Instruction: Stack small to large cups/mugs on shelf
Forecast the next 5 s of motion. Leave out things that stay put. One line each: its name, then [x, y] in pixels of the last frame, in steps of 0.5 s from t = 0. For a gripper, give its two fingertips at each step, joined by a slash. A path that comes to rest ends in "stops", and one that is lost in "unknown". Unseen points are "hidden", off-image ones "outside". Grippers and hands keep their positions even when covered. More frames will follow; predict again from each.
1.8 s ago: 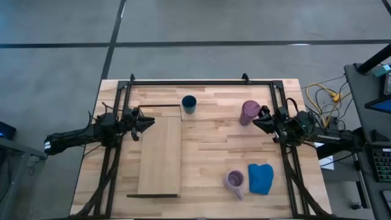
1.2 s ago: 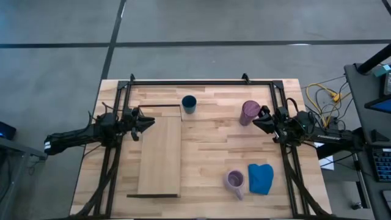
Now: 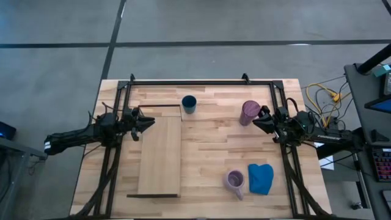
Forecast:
robot's left gripper: [155, 120]/[155, 123] [155, 120]/[155, 123] [155, 120]/[155, 122] [154, 117]/[154, 119] [154, 117]/[154, 120] [156, 106]/[156, 110] [173, 93]/[173, 97] [186, 88]/[186, 92] [198, 83]/[199, 87] [207, 72]/[208, 76] [199, 88]/[200, 91]
robot's right gripper: [254, 122]/[253, 121] [254, 122]/[253, 121] [254, 122]/[253, 121] [256, 121]/[256, 120] [255, 121]/[255, 120] [270, 112]/[269, 111] [291, 87]/[290, 85] [272, 81]/[273, 80] [260, 79]/[260, 78] [252, 82]/[253, 81] [253, 82]/[253, 81]

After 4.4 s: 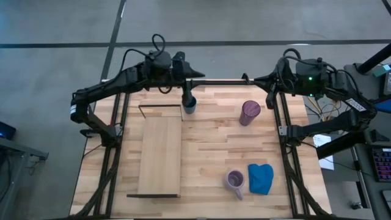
small teal cup: [189, 105] [189, 105] [189, 105] [189, 105] [189, 105] [189, 105] [188, 105] [205, 103] [173, 118] [164, 125] [161, 124]
robot's left gripper: [204, 75]/[205, 79] [200, 85]/[202, 88] [196, 98]/[197, 100] [198, 98]/[199, 100] [194, 104]/[196, 106] [192, 104]/[194, 106] [191, 107]/[191, 107] [205, 105]/[205, 105] [179, 122]/[179, 122] [170, 128]/[170, 128] [166, 121]/[166, 121]
robot's right gripper: [253, 82]/[253, 80] [252, 82]/[253, 81] [253, 84]/[254, 82] [253, 87]/[254, 86] [253, 87]/[254, 86] [253, 87]/[254, 86] [253, 87]/[254, 86] [253, 87]/[254, 86] [253, 87]/[254, 86] [253, 88]/[254, 86] [256, 91]/[256, 89]

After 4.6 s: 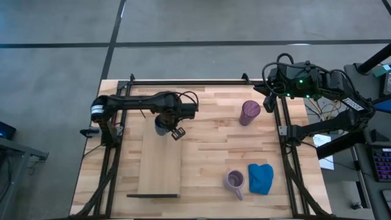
robot's left gripper: [168, 127]/[168, 127] [162, 121]/[162, 121] [165, 122]/[165, 122] [166, 123]/[168, 124] [169, 121]/[171, 123] [201, 120]/[203, 122] [214, 150]/[216, 153] [221, 164]/[223, 167] [208, 143]/[210, 146] [183, 116]/[185, 119] [177, 117]/[178, 121]
robot's right gripper: [253, 88]/[254, 87] [256, 91]/[256, 89] [255, 91]/[256, 89] [255, 90]/[256, 89] [255, 90]/[256, 89] [255, 90]/[256, 89] [257, 93]/[257, 92] [261, 112]/[261, 110] [255, 144]/[255, 142] [241, 167]/[241, 166] [235, 171]/[235, 170]

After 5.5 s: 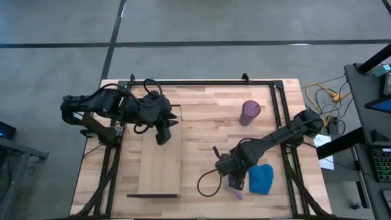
lilac mug: [235, 182] [234, 183] [232, 184] [229, 184] [228, 185] [226, 185] [223, 185] [217, 184] [202, 176] [192, 165] [182, 155]
robot's left gripper: [177, 117]/[178, 121] [177, 117]/[178, 121] [177, 117]/[178, 121] [177, 117]/[178, 121] [177, 117]/[178, 121] [177, 117]/[178, 121] [177, 117]/[178, 121] [177, 117]/[178, 121] [176, 117]/[177, 121] [154, 98]/[156, 101] [150, 92]/[153, 95]
robot's right gripper: [237, 174]/[237, 172] [238, 172]/[238, 170] [234, 173]/[235, 172] [233, 171]/[233, 171] [232, 172]/[232, 171] [229, 174]/[229, 172] [223, 176]/[223, 173] [222, 174]/[222, 174] [203, 159]/[203, 158] [193, 130]/[193, 129] [179, 131]/[179, 131]

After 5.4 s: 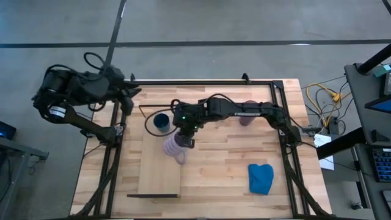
lilac mug: [175, 147] [183, 147] [192, 147] [195, 149] [195, 151] [194, 153] [194, 153] [194, 153] [194, 153] [194, 153] [188, 153]
robot's left gripper: [140, 86]/[142, 89] [149, 114]/[151, 117] [162, 123]/[164, 126] [156, 117]/[158, 119] [156, 117]/[159, 119] [156, 117]/[158, 119] [162, 125]/[165, 127] [181, 141]/[184, 144] [188, 143]/[190, 145] [187, 144]/[190, 146] [184, 148]/[185, 148]
robot's right gripper: [179, 133]/[180, 133] [179, 133]/[179, 132] [199, 131]/[199, 131] [195, 141]/[196, 140] [197, 144]/[198, 143] [193, 144]/[194, 141] [210, 141]/[211, 139] [228, 134]/[228, 132] [237, 134]/[238, 132] stops

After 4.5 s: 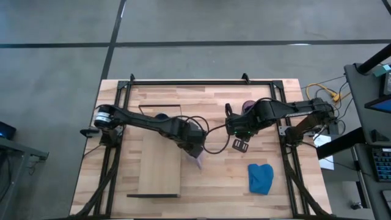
lilac mug: [194, 153] [188, 153] [182, 153] [172, 155] [163, 155] [160, 154] stops
robot's left gripper: [187, 144]/[190, 146] [184, 148]/[185, 148] [181, 145]/[181, 145] [168, 144]/[168, 145] [155, 144]/[155, 144] [154, 146]/[155, 147] [153, 146]/[155, 147] [151, 144]/[152, 145] [169, 131]/[171, 133] [173, 127]/[174, 128] [173, 127]/[174, 128]
robot's right gripper: [239, 135]/[240, 133] [239, 135]/[240, 133] [238, 135]/[239, 133] [238, 135]/[238, 133] [237, 135]/[238, 133] [237, 135]/[238, 133] [237, 135]/[238, 133] [237, 136]/[238, 133] [241, 130]/[242, 127] [253, 115]/[255, 113] [247, 118]/[248, 116]

